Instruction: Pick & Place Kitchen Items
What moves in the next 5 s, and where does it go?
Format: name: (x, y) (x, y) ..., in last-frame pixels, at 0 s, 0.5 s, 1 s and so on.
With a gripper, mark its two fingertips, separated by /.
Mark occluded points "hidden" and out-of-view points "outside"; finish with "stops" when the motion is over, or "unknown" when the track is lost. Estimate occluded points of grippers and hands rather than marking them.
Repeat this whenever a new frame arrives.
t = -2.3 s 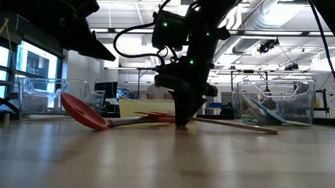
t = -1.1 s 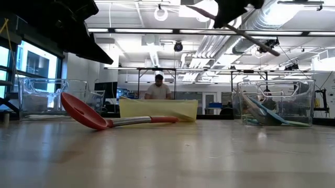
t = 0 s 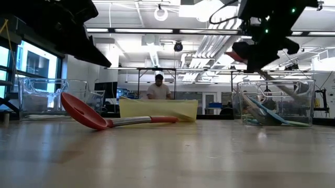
red spatula with wooden handle: (261, 74) (263, 84) (265, 95) (267, 105) stops
teal spatula: (269, 112) (271, 110) (273, 109) (275, 108) stops
robot's left gripper: (111, 64)/(109, 62) (112, 63)/(110, 62) (112, 63)/(110, 62) (112, 63)/(110, 62) (112, 63)/(110, 62) (109, 55)/(105, 50) (59, 55)/(57, 46) (64, 82)/(70, 76) (75, 105)/(84, 100) (87, 113)/(97, 107) (97, 111)/(107, 104)
robot's right gripper: (249, 70)/(253, 70) (253, 87)/(256, 87) (254, 98)/(257, 98) (245, 99)/(258, 99) (240, 90)/(256, 92) (230, 55)/(240, 65) (220, 5)/(216, 25) (208, 23)/(204, 36) (220, 20)/(206, 36) (238, 21)/(216, 40) (252, 26)/(226, 45)

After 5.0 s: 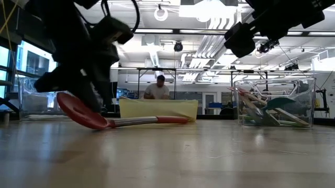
red slotted spoon with steel handle: (111, 117) (111, 117) (111, 117) (112, 117) (113, 116) (117, 109) (138, 90) (152, 39) (157, 32) (166, 52) (162, 78)
robot's left gripper: (97, 111)/(107, 104) (97, 84)/(106, 80) (71, 92)/(81, 90) (61, 102)/(72, 101) (68, 116)/(79, 115) (74, 127)/(79, 127) (93, 117)/(95, 117) (122, 55)/(123, 55) (124, 42)/(126, 42) (137, 60)/(138, 60) (138, 85)/(139, 85)
robot's right gripper: (252, 26)/(226, 45) (252, 25)/(225, 44) (251, 25)/(225, 44) (251, 25)/(225, 45) (255, 24)/(228, 45) (258, 22)/(230, 43) (259, 22)/(230, 43) (291, 1)/(247, 32) outside/(249, 12) outside/(228, 6) (252, 6)/(221, 24)

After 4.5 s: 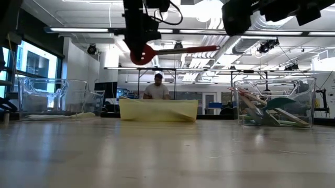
red slotted spoon with steel handle: (166, 52) (162, 78) (164, 88) (160, 95) (157, 100) (157, 103) (158, 102) stops
robot's left gripper: (137, 60)/(138, 60) (138, 85)/(139, 85) (140, 99)/(140, 99) (134, 105)/(135, 106) (130, 109)/(132, 109) (131, 109)/(133, 109) (136, 102)/(139, 102) (135, 93)/(138, 93) (133, 98)/(136, 98) (137, 97)/(140, 98) (137, 96)/(140, 97)
robot's right gripper: outside/(228, 6) (252, 6)/(221, 24) (249, 14)/(220, 33) (248, 23)/(220, 41) (248, 24)/(220, 41) (248, 24)/(220, 41) (248, 24)/(220, 41) (252, 25)/(223, 43) (254, 26)/(225, 44) (253, 27)/(224, 45) (252, 29)/(224, 46)

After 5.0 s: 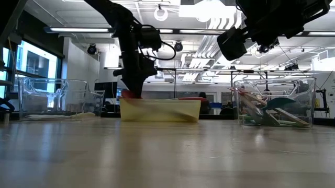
robot's left gripper: (137, 96)/(140, 97) (149, 90)/(152, 91) (149, 49)/(152, 48) (121, 26)/(122, 25) (106, 28)/(106, 28) (90, 16)/(90, 16) (85, 37)/(85, 37) (85, 44)/(85, 44) (85, 57)/(85, 57) (84, 66)/(84, 66) (84, 66)/(84, 66)
robot's right gripper: (252, 29)/(224, 46) (251, 29)/(223, 45) (242, 28)/(218, 45) (237, 24)/(228, 32) (260, 2)/(260, 2) (271, 0)/(271, 0) (264, 21)/(264, 21) (261, 36)/(261, 36) (257, 63)/(257, 63) (257, 68)/(257, 68) (257, 68)/(257, 68)

